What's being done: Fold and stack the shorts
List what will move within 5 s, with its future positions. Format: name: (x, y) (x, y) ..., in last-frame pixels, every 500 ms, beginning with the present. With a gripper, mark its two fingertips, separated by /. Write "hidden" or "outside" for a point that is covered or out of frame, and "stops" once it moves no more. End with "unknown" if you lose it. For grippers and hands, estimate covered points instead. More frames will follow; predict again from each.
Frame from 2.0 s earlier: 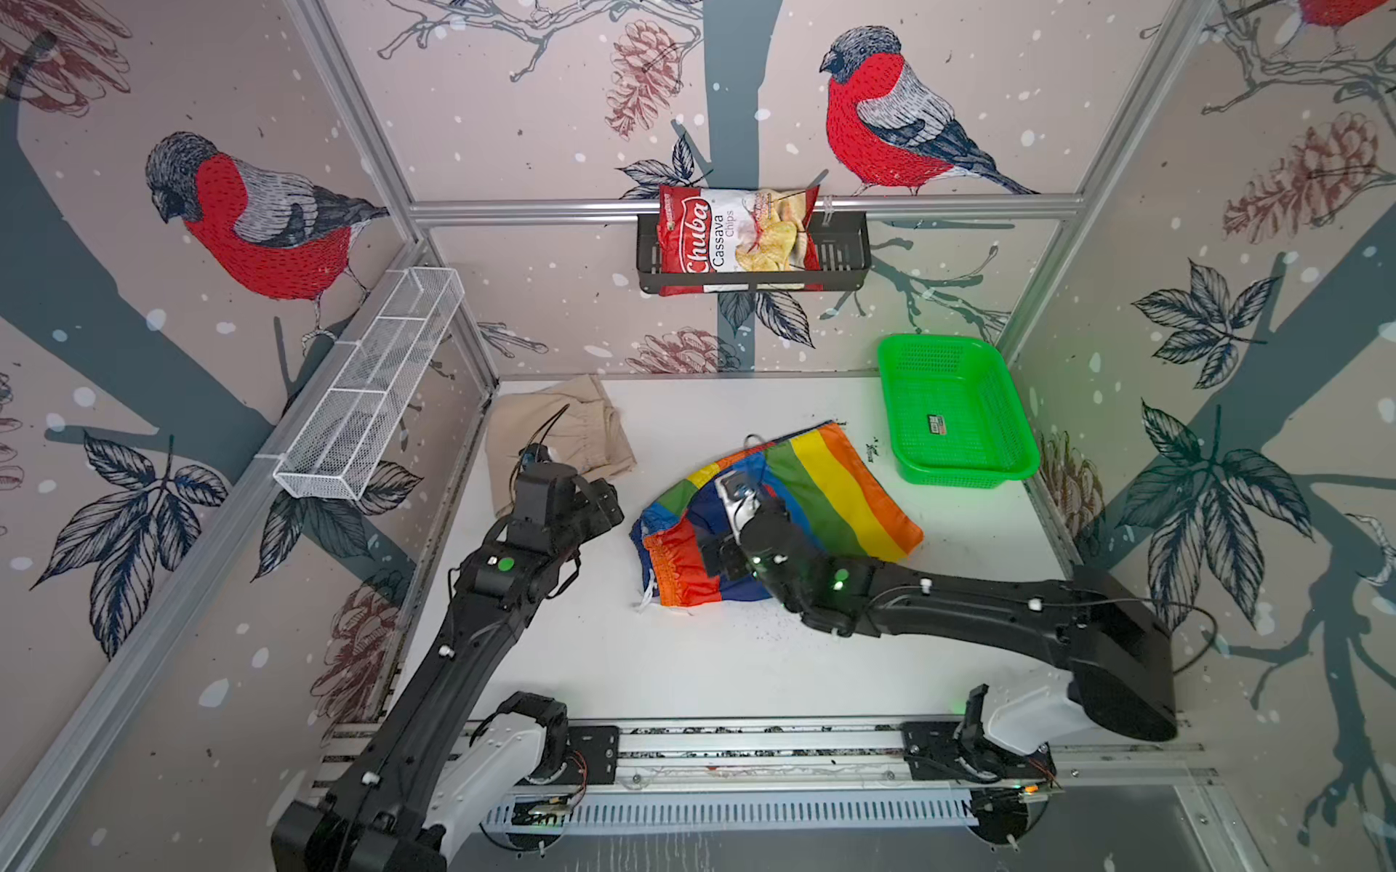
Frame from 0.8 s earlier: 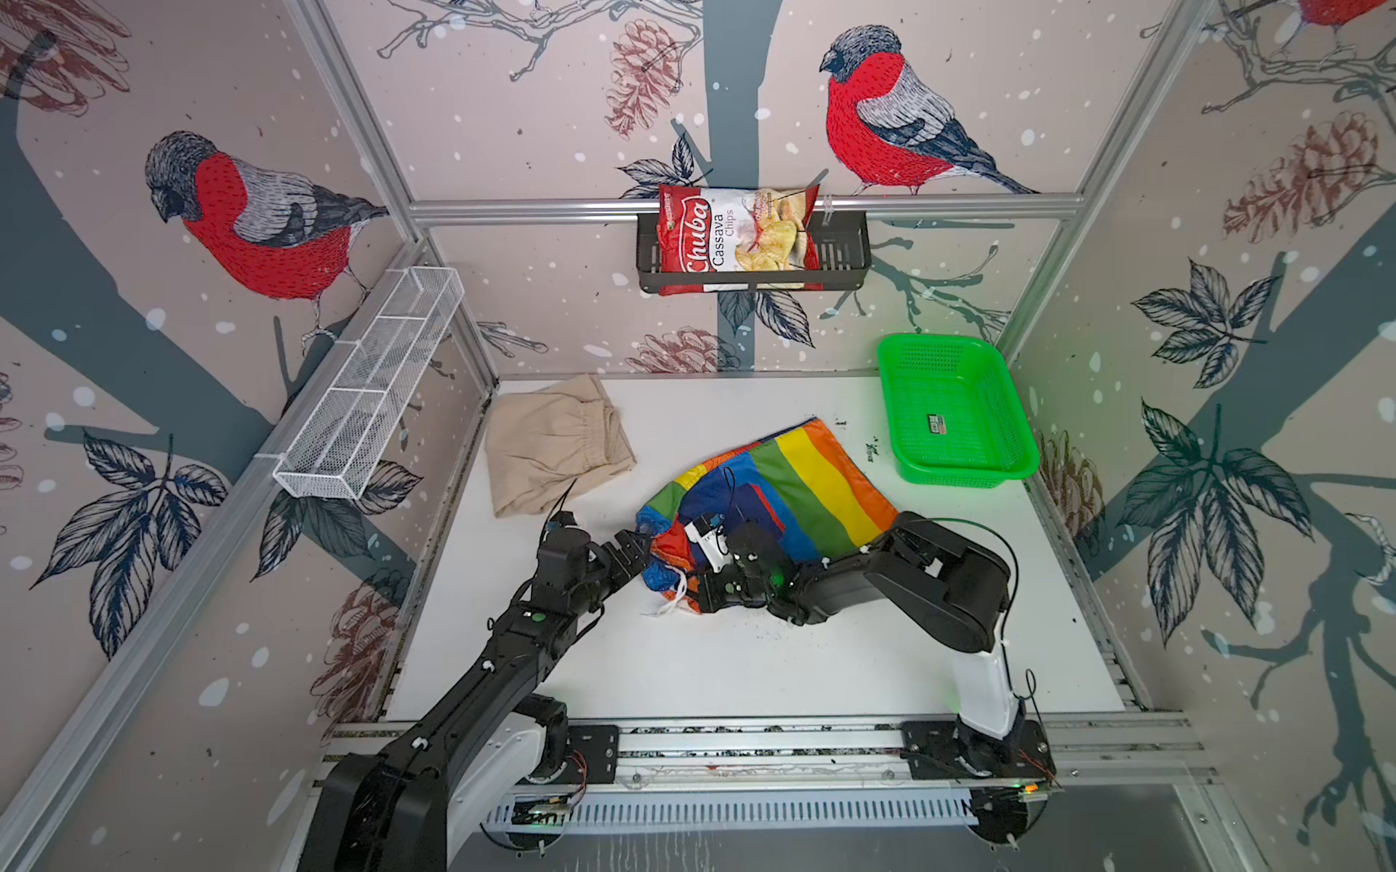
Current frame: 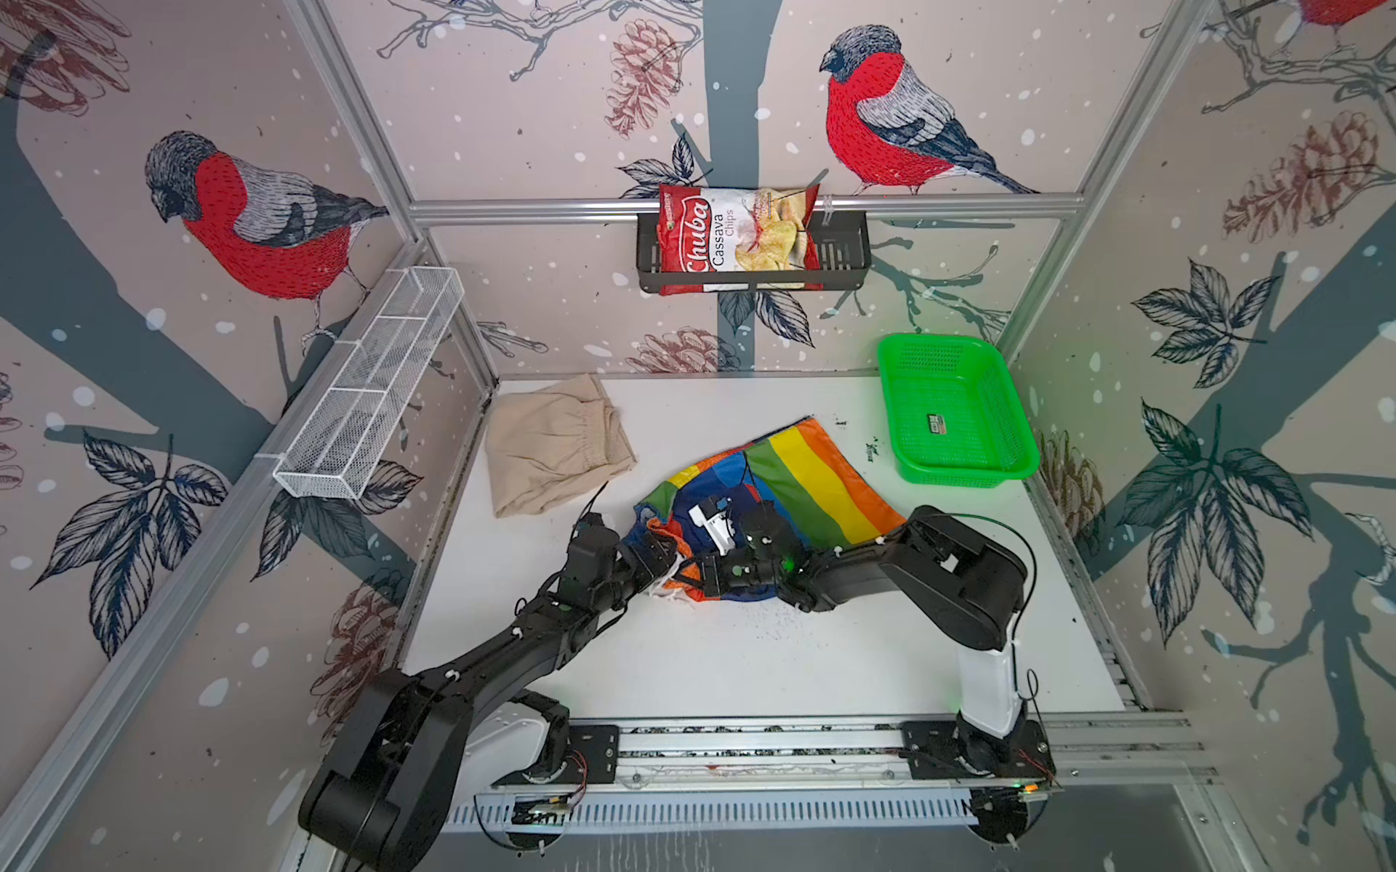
rainbow striped shorts: (766, 512) (763, 514) (763, 514) (748, 508) (729, 523) (720, 530) (709, 539) (705, 543) (707, 545) stops
robot's left gripper: (642, 571)/(674, 542) (656, 551)/(684, 522) (668, 539)/(670, 538) (652, 511)/(654, 509) (647, 488)/(650, 487) (636, 483)/(639, 483) (656, 478)/(661, 477) (658, 487)/(664, 486) (666, 491)/(674, 490) (727, 528)/(738, 530) (740, 547)/(778, 549)
robot's right gripper: (671, 575)/(672, 574) (661, 582)/(662, 581) (659, 582)/(669, 577) (733, 538)/(734, 537) (677, 590)/(677, 589) (702, 511)/(703, 511) (652, 527)/(653, 527) (711, 522)/(712, 522) (775, 593)/(776, 593) stops

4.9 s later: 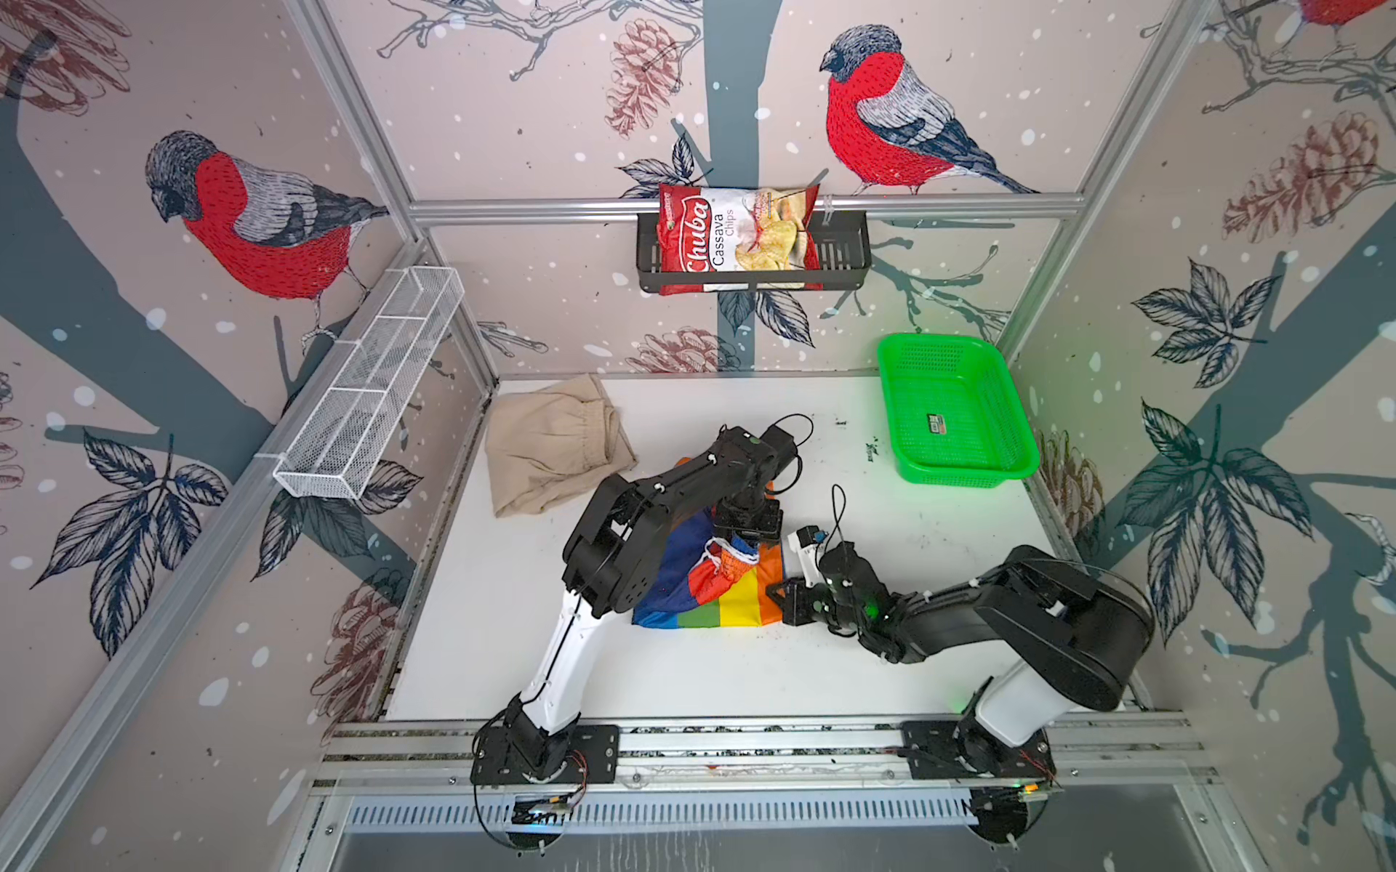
rainbow striped shorts: (711, 549) (726, 555) (730, 552) (738, 555) (749, 557) (757, 558) stops
robot's left gripper: (733, 542)/(769, 546) (761, 526)/(800, 524) (722, 585)/(750, 586) (736, 601)/(762, 600) (751, 605)/(775, 603) (755, 543)/(786, 544) (779, 578)/(808, 584) (821, 620)/(845, 630) (819, 556)/(840, 563) (744, 575)/(763, 573) (746, 537)/(770, 535)
robot's right gripper: (769, 594)/(769, 594) (792, 591)/(795, 591) (794, 535)/(802, 536) (742, 524)/(743, 524) (785, 538)/(787, 539) (784, 475)/(786, 475) (795, 511)/(797, 512) (797, 523)/(798, 523) (794, 495)/(799, 496) (793, 569)/(797, 569) (790, 524)/(795, 523)

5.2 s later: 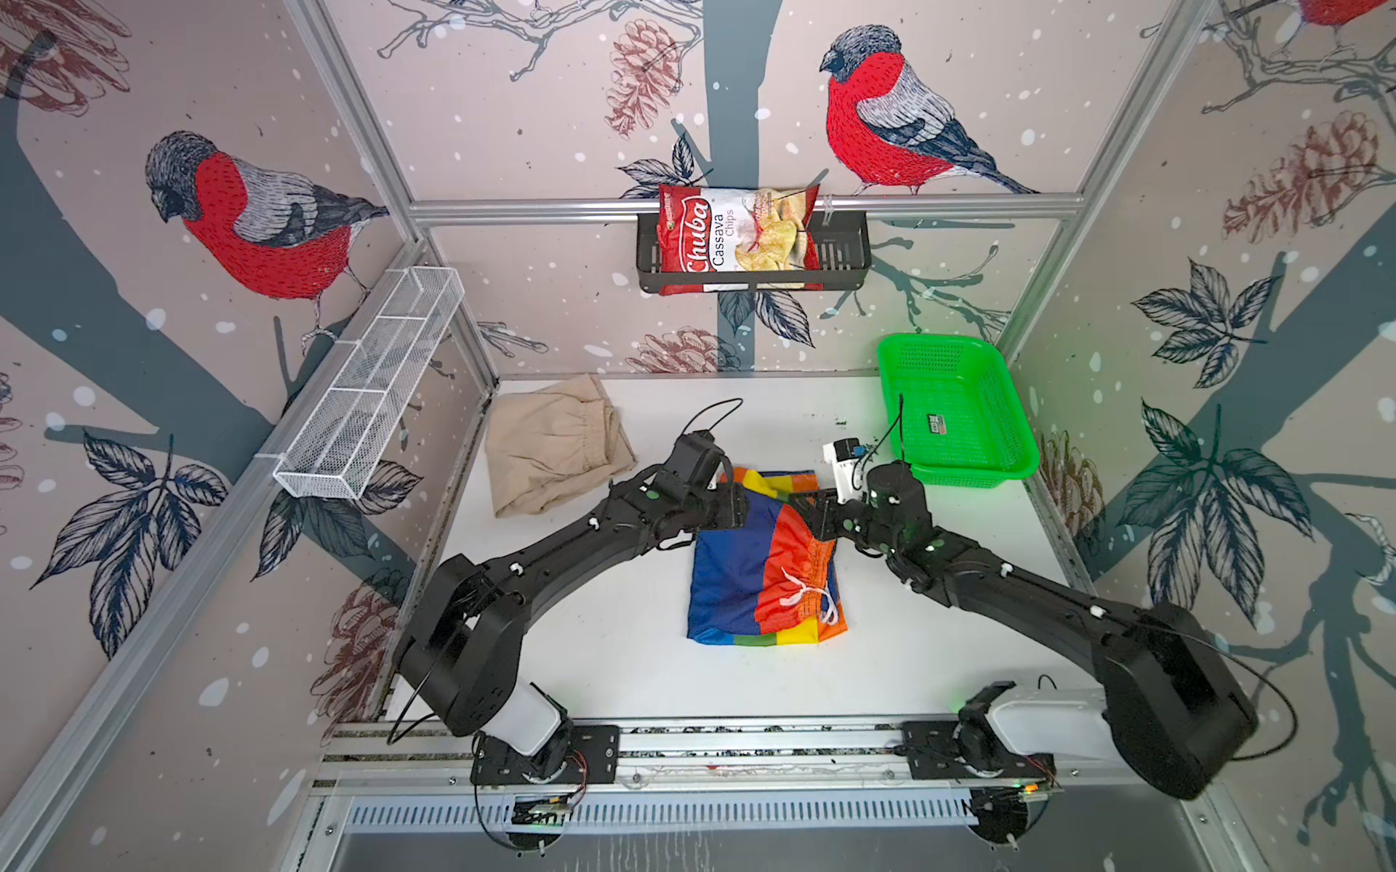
rainbow striped shorts: (766, 560) (766, 559) (769, 556) (773, 533) (756, 480) (691, 425) (640, 415) (599, 409) (576, 445) stops
robot's left gripper: (715, 507)/(749, 505) (693, 562)/(726, 557) (700, 587)/(730, 582) (720, 579)/(721, 579) (713, 479)/(714, 478) (649, 420)/(650, 420) (604, 408)/(605, 408) (566, 406)/(567, 406) (526, 469)/(527, 469) (521, 495)/(529, 492) (492, 472)/(518, 458)
robot's right gripper: (789, 497)/(797, 496) (732, 495)/(737, 495) (720, 493)/(724, 493) (734, 480)/(740, 479) (811, 483)/(819, 482) (835, 502)/(842, 503) (840, 514)/(844, 515) (837, 525)/(841, 526) stops

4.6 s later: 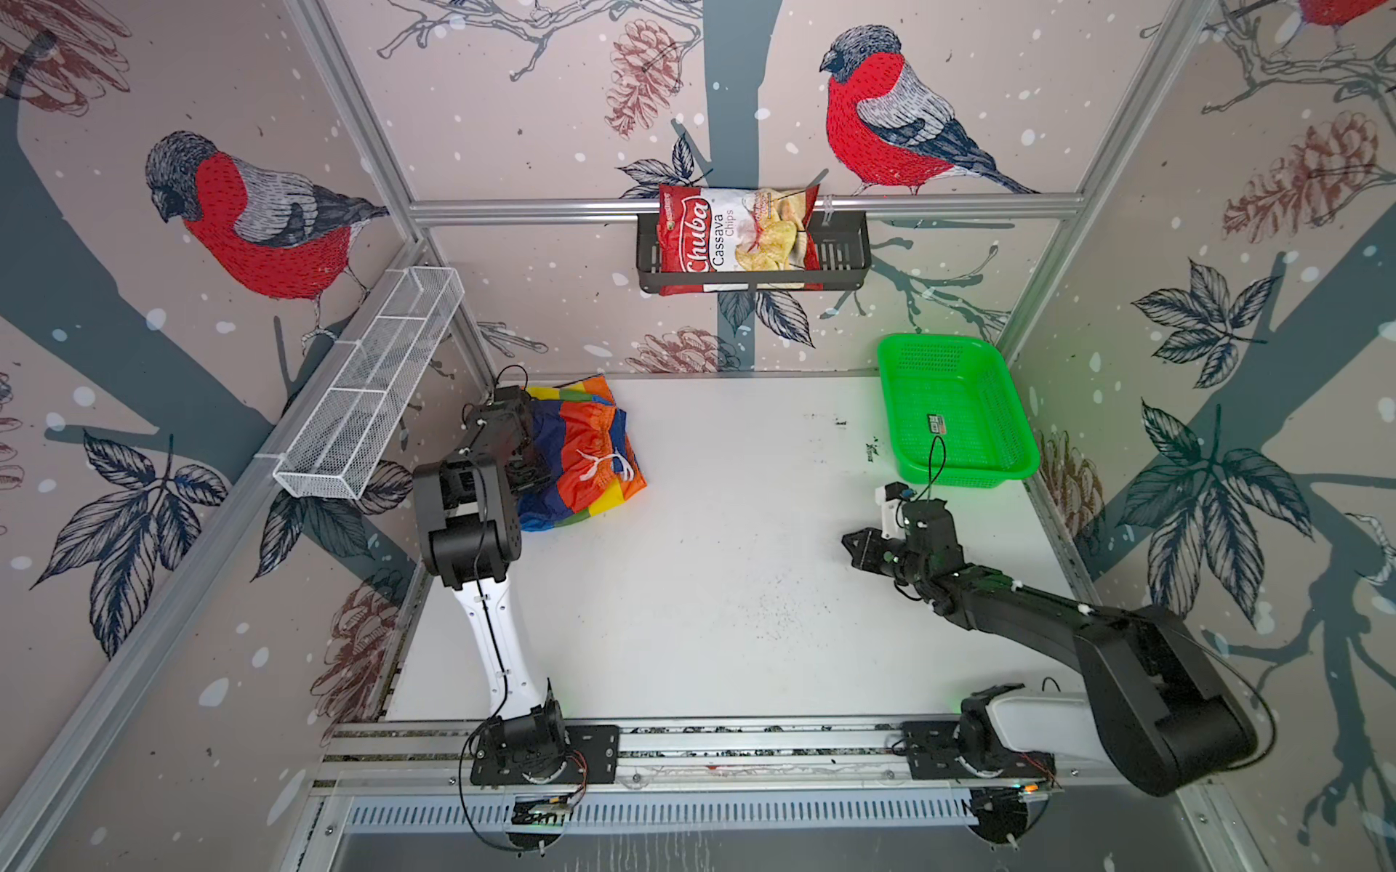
robot's left gripper: (510, 500)/(535, 491) (501, 468)/(517, 460) (531, 493)/(531, 493) (526, 505)/(526, 505) (523, 470)/(537, 462) (511, 451)/(565, 433) (520, 452)/(577, 449) (512, 488)/(566, 471) (506, 522)/(560, 501) (507, 514)/(560, 494) (523, 491)/(576, 480)
robot's right gripper: (843, 539)/(846, 540) (848, 525)/(851, 526) (854, 529)/(854, 529) (861, 522)/(862, 522) (896, 491)/(908, 494) (931, 451)/(979, 472) (926, 453)/(980, 465) (898, 495)/(955, 494) (902, 511)/(959, 512) (921, 501)/(978, 510) (920, 484)/(973, 488)

